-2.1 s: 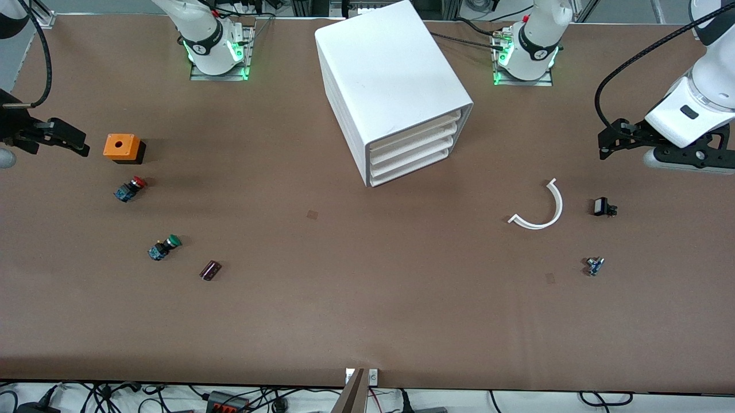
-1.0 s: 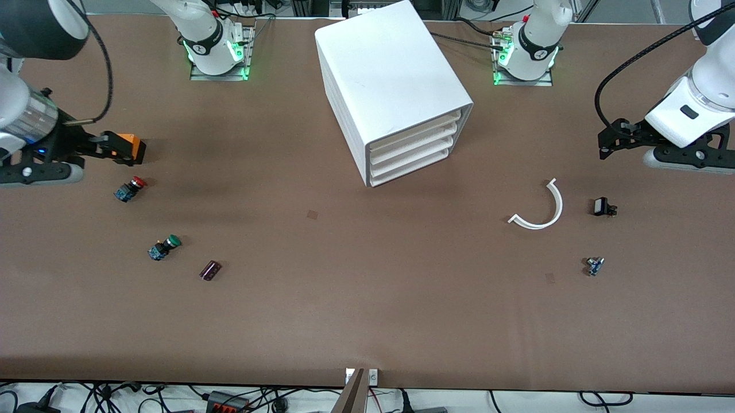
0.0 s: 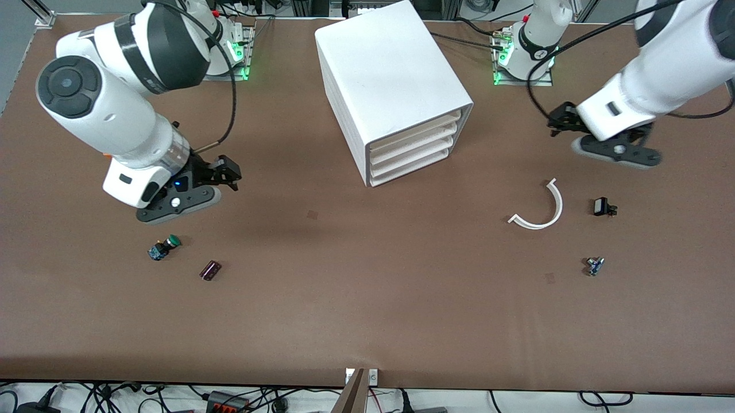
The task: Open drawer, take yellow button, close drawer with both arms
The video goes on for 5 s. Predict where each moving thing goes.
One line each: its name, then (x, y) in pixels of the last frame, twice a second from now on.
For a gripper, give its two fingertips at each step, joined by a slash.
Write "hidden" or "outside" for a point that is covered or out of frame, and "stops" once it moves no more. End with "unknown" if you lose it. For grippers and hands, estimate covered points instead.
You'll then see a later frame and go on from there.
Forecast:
white cabinet drawer: (396, 88) (396, 88) (396, 88) (396, 88) (396, 88) (396, 88) (401, 97) (413, 120) (420, 134) stops
yellow push button: hidden hidden hidden hidden hidden hidden hidden (413, 131) (420, 143) stops
robot's left gripper: (551, 133)/(594, 143) (488, 135)/(518, 150) (452, 145)/(469, 161) (437, 134)/(446, 151) (431, 126)/(438, 142) (424, 122)/(428, 133) (424, 124)/(425, 127) (439, 149)/(440, 151) (450, 169)/(451, 175) (469, 173)/(479, 190) (514, 174)/(539, 189)
robot's right gripper: (192, 202)/(234, 189) (216, 211)/(256, 197) (219, 210)/(259, 196) (216, 211)/(257, 198) (214, 211)/(254, 198) (214, 211)/(254, 198) (216, 211)/(256, 197) (229, 209)/(268, 196) (247, 210)/(286, 199) (294, 207)/(332, 191) (362, 178)/(400, 163)

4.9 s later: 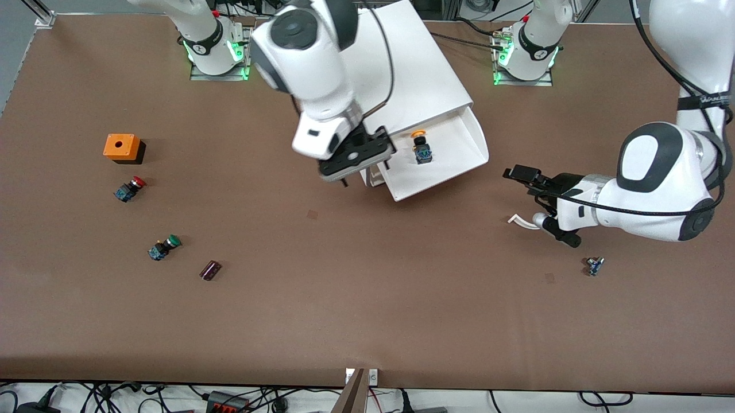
white cabinet drawer: (421, 137) (421, 137) (421, 137) (421, 137) (421, 137) (421, 137) (421, 137) (421, 137) (421, 137) (421, 136) (413, 122)
yellow push button: (421, 146) (421, 146) (421, 146) (421, 146) (421, 146) (422, 146) (425, 152) (366, 191) (272, 220) (239, 226) (245, 227)
robot's left gripper: (506, 173)/(528, 190) (544, 184)/(578, 196) (564, 190)/(600, 200) (573, 194)/(610, 202) (567, 193)/(604, 201) (561, 192)/(598, 200) (559, 194)/(597, 199) (533, 203)/(571, 199) (472, 208)/(505, 199) (441, 196)/(472, 184) (423, 177)/(454, 166)
robot's right gripper: (348, 184)/(386, 168) (398, 168)/(435, 154) (407, 168)/(441, 155) (409, 167)/(441, 154) (412, 162)/(440, 152) (416, 158)/(431, 153) (423, 160)/(439, 154) (360, 199)/(377, 196) (262, 229)/(279, 227) (233, 235)/(247, 232) (237, 234)/(250, 230)

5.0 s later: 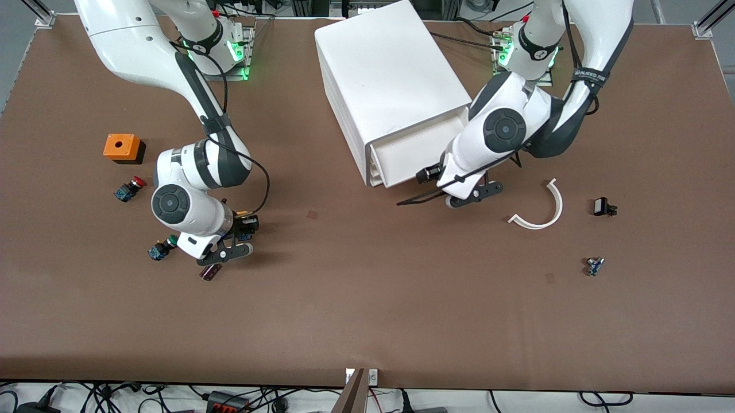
white cabinet drawer: (413, 124) (401, 100) (399, 95) (397, 89) stops
robot's left gripper: (424, 178)/(455, 167) (407, 159)/(438, 148) (401, 151)/(432, 141) (400, 149)/(431, 139) (424, 163)/(458, 152) (483, 176)/(523, 171) (549, 172)/(596, 176) (613, 171)/(661, 179) (612, 158)/(658, 165) (606, 154)/(651, 161) (602, 153)/(648, 161)
robot's right gripper: (237, 234)/(250, 231) (237, 234)/(250, 230) (226, 241)/(251, 233) (173, 225)/(213, 216) (119, 199)/(164, 194) (79, 195)/(127, 194) (40, 182)/(89, 184) (6, 171)/(56, 175) (5, 170)/(55, 174) (27, 150)/(75, 153) (37, 140)/(83, 143)

